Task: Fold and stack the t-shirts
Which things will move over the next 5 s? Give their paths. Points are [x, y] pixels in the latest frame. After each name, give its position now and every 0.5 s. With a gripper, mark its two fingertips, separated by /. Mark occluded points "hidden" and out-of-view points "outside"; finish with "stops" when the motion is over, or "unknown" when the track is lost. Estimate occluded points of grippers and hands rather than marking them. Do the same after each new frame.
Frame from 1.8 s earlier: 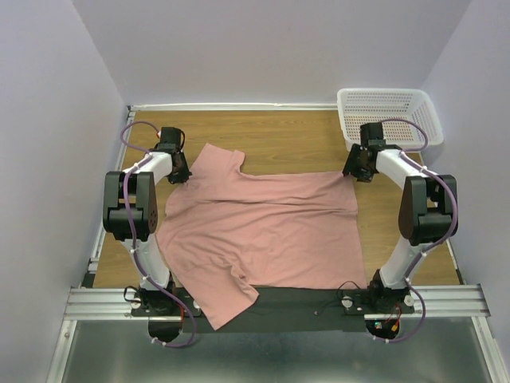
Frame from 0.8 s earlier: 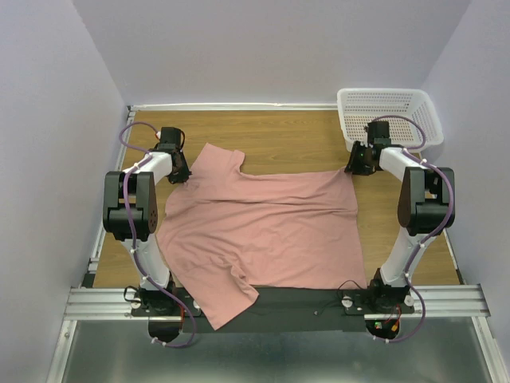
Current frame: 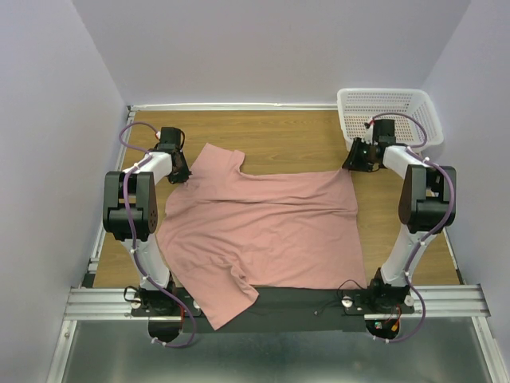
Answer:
pink t-shirt: [257, 232] [257, 232] [256, 231] [255, 229] [254, 228] [252, 228] [251, 227] [251, 227] [251, 227] [249, 222] [247, 215]
robot's left gripper: [184, 180]/[184, 180] [184, 180]/[184, 180] [177, 180]/[177, 180] [173, 181]/[173, 181] [175, 181]/[175, 181] [167, 184]/[167, 184] [164, 185]/[164, 185] [164, 185]/[164, 185] [164, 185]/[164, 185] [161, 170]/[161, 170] [159, 141]/[159, 141]
robot's right gripper: [343, 166]/[349, 168] [340, 169]/[344, 170] [350, 171]/[350, 171] [353, 166]/[353, 166] [340, 161]/[351, 165] [328, 164]/[340, 164] [324, 151]/[335, 151] [320, 156]/[329, 155] [324, 155]/[326, 155] [333, 152]/[333, 152] [339, 136]/[339, 136]

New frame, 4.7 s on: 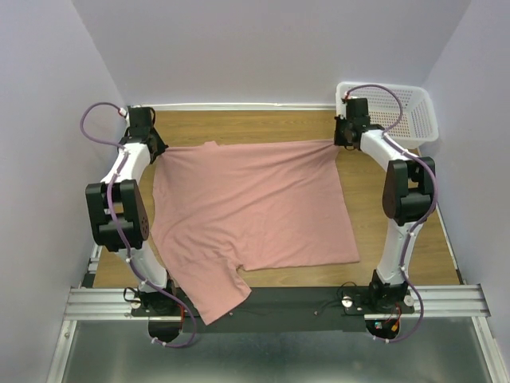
robot's left gripper: [158, 151]/[158, 151] [161, 147]/[161, 147] [159, 151]/[159, 151] [156, 152]/[156, 152] [156, 160]/[156, 160] [157, 170]/[157, 170] [157, 183]/[157, 183] [157, 184]/[157, 184] [155, 183]/[155, 183] [153, 184]/[153, 184] [139, 194]/[159, 180]
robot's right gripper: [337, 141]/[337, 141] [338, 135]/[338, 135] [338, 139]/[338, 139] [338, 139]/[338, 139] [342, 141]/[342, 141] [342, 154]/[342, 154] [341, 164]/[341, 164] [340, 168]/[340, 168] [339, 169]/[339, 169] [336, 176]/[336, 176] [332, 173]/[342, 176]

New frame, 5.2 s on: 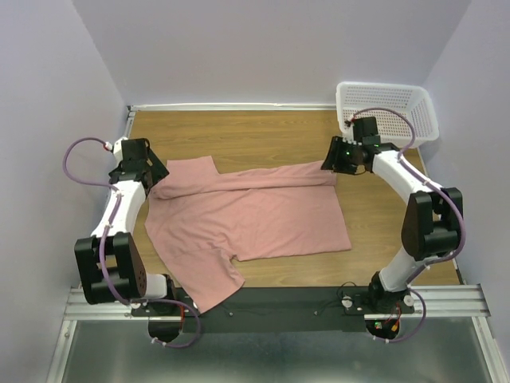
pink t-shirt: [242, 219] [253, 218] [266, 218] [269, 218] [269, 218] [269, 218] [269, 218] [269, 218] stops
robot's left gripper: [139, 189]/[160, 175] [170, 189]/[184, 181] [181, 189]/[196, 180] [179, 147]/[198, 140] [189, 158]/[205, 153] [193, 161]/[204, 157] [197, 159]/[200, 159] [197, 162]/[197, 162] [198, 180]/[198, 180] [201, 197]/[201, 197] [202, 219]/[202, 219]
robot's right gripper: [321, 168]/[332, 170] [303, 179]/[313, 181] [332, 173]/[342, 178] [298, 141]/[308, 143] [258, 152]/[263, 153] [239, 158]/[244, 159] [232, 159]/[234, 160] [236, 163]/[236, 163] [242, 174]/[242, 174] [246, 194]/[246, 194] [248, 203]/[248, 203]

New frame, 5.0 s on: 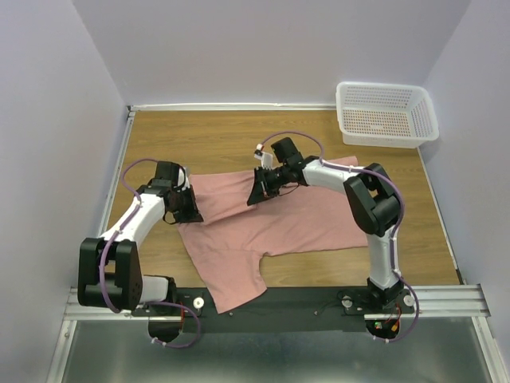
robot's left gripper: [202, 219]/[202, 219] [196, 224]/[212, 219] [197, 208]/[212, 202] [203, 218]/[217, 213] [209, 229]/[223, 225] [200, 214]/[214, 208] [181, 193]/[192, 185] [186, 186]/[187, 186] [180, 184]/[181, 184] stops
robot's right gripper: [248, 203]/[248, 203] [253, 209]/[256, 209] [239, 202]/[247, 199] [234, 209]/[242, 207] [242, 224]/[248, 222] [249, 213]/[256, 210] [328, 171]/[340, 176] [347, 171]/[357, 179] [315, 159]/[325, 164] [317, 176]/[327, 181] [328, 164]/[336, 169]

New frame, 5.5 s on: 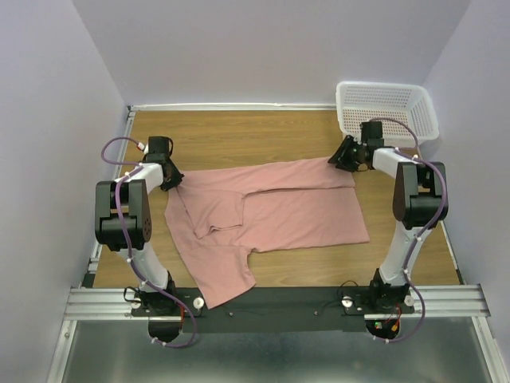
pink t-shirt: [260, 218] [261, 215] [273, 208] [272, 207] [272, 207] [276, 205] [280, 203] stops
robot's left gripper: [176, 183]/[177, 183] [178, 177]/[179, 176] [192, 163]/[198, 160] [174, 162]/[191, 150] [176, 207]/[194, 197] [178, 209]/[193, 201] [187, 221]/[203, 214] [197, 230]/[208, 226] [201, 232]/[207, 230] [205, 231]/[205, 231] [208, 229]/[208, 229]
robot's right gripper: [329, 162]/[336, 166] [346, 166]/[353, 172] [361, 163]/[369, 170] [363, 159]/[376, 168] [353, 201]/[366, 208] [359, 193]/[371, 198] [361, 183]/[375, 190] [362, 181]/[376, 189] [362, 182]/[377, 189] [369, 205]/[383, 214] [379, 226]/[389, 234]

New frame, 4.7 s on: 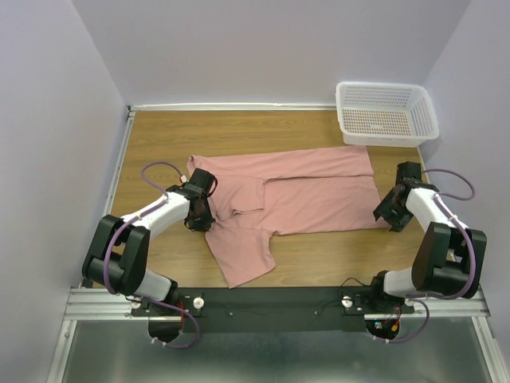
pink t-shirt: [280, 203] [280, 203] [280, 203] [280, 203] [280, 201] [278, 193] [277, 188] stops
robot's left gripper: [208, 230]/[208, 230] [208, 229]/[208, 229] [208, 229]/[208, 229] [208, 229]/[208, 229] [203, 228]/[203, 228] [200, 204]/[200, 204] [199, 194]/[199, 194] [199, 195]/[199, 195] [199, 189]/[199, 189] [181, 189]/[202, 181] [195, 230]/[216, 225]
robot's right gripper: [378, 220]/[389, 229] [379, 225]/[387, 232] [381, 217]/[389, 224] [382, 221]/[386, 225] [385, 218]/[385, 218] [382, 196]/[382, 196] [379, 181]/[379, 181] [376, 184]/[376, 184] [374, 187]/[374, 187] [355, 167]/[367, 173] [275, 210]/[285, 212]

